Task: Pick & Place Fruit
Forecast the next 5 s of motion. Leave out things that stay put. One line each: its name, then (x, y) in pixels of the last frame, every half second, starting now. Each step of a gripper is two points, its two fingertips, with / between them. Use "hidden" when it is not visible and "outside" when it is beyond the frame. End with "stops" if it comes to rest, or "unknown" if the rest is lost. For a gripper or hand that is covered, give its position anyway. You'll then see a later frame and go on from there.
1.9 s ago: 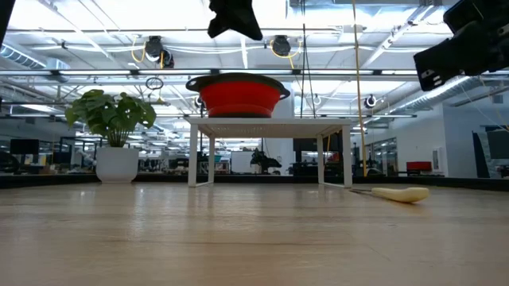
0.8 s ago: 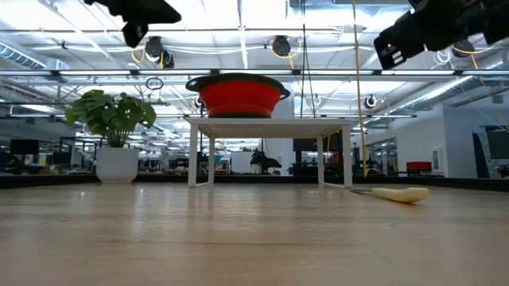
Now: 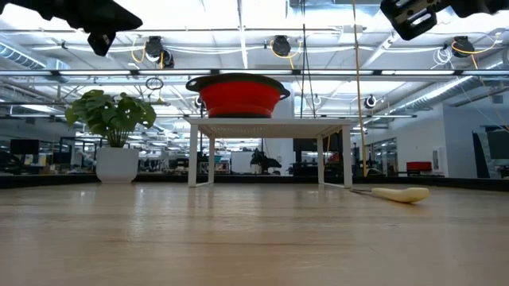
robot's left gripper: (143, 22)/(142, 21) (126, 32)/(125, 31) (118, 41)/(116, 39) (117, 42)/(116, 41) (117, 45)/(115, 43) stops
robot's right gripper: (492, 7)/(492, 7) outside outside outside outside outside outside outside outside outside (491, 110)/(464, 121)

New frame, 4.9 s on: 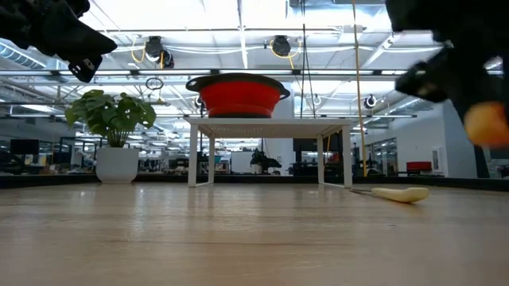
orange-red fruit: (489, 125) (382, 47) (306, 1) (286, 4) (280, 9) (278, 17) (276, 26) (271, 43) (262, 69) (261, 78) hidden
robot's left gripper: (116, 48)/(114, 46) (116, 47)/(115, 45) (119, 48)/(117, 46) (122, 47)/(121, 45) (122, 47)/(121, 45) (125, 50)/(124, 48) stops
robot's right gripper: outside/(487, 150) (374, 14)/(360, 28) outside (281, 5)/outside (277, 5)/(274, 1) (274, 18)/(276, 24) (276, 20)/(278, 29) (265, 35)/(267, 42) (259, 70)/(261, 72) (261, 80)/(262, 81) (261, 81)/(262, 81)

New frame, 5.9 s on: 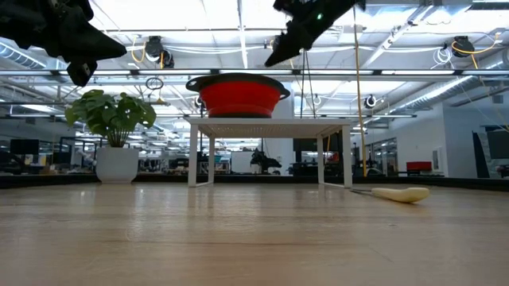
robot's left gripper: (126, 53)/(126, 51) (123, 63)/(123, 62) stops
robot's right gripper: (266, 65)/(267, 64) (302, 54)/(302, 55) (366, 68)/(366, 68) (382, 57)/(382, 57) (394, 85)/(394, 85) (398, 123)/(398, 123) (393, 154)/(393, 154) (385, 165)/(398, 169) (380, 165)/(413, 174) (379, 179)/(408, 185) (385, 206)/(413, 210)

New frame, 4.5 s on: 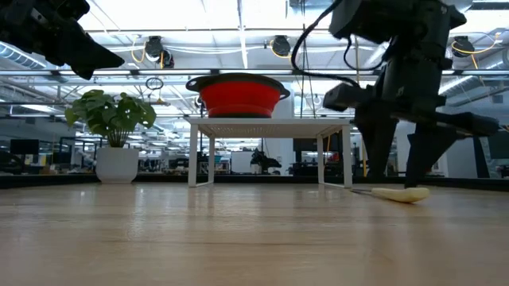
knife with cream handle: (394, 194) (394, 194) (396, 194) (402, 186) (409, 165) (438, 136) (447, 96) (411, 75) (370, 62) (342, 61) (326, 83)
robot's right gripper: (379, 179)/(408, 185) (385, 206)/(413, 210) (396, 209)/(409, 210) (400, 198)/(410, 199) (405, 171)/(414, 173) (437, 133)/(446, 137) (462, 100)/(474, 106) (411, 68)/(419, 74) (367, 62)/(373, 67) (342, 60)/(347, 64) (325, 83)/(330, 86)

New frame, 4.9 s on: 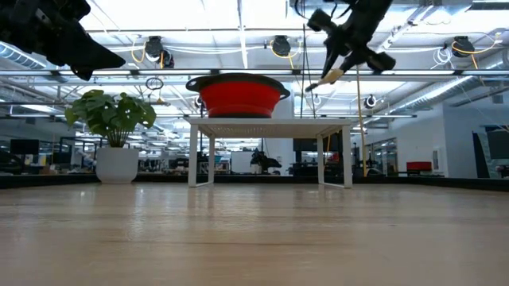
knife with cream handle: (327, 79) (316, 93) (314, 103) (317, 108) (319, 110) (320, 114) (319, 115) (317, 115) stops
robot's right gripper: (325, 77)/(330, 80) (314, 95)/(319, 98) (314, 106)/(319, 108) (315, 110)/(320, 112) (316, 110)/(321, 113) (314, 118)/(319, 120) (312, 117)/(318, 120) (310, 117)/(318, 120) (307, 115)/(314, 118) (307, 115)/(314, 119) (307, 101)/(314, 104)

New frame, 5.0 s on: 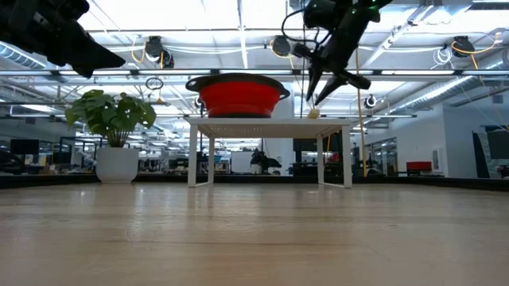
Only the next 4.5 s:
robot's left gripper: (125, 64)/(124, 63) (125, 64)/(125, 63) (125, 64)/(125, 63) (125, 64)/(124, 63) (130, 43)/(130, 42) (126, 41)/(126, 40) (123, 38)/(122, 37) (115, 2)/(113, 0) (123, 42)/(122, 41) (102, 44)/(100, 42)
robot's right gripper: (307, 101)/(314, 104) (323, 82)/(324, 82) (335, 58)/(335, 58) (363, 51)/(363, 51) (377, 70)/(377, 70) (389, 76)/(389, 76) (399, 83)/(399, 83) stops

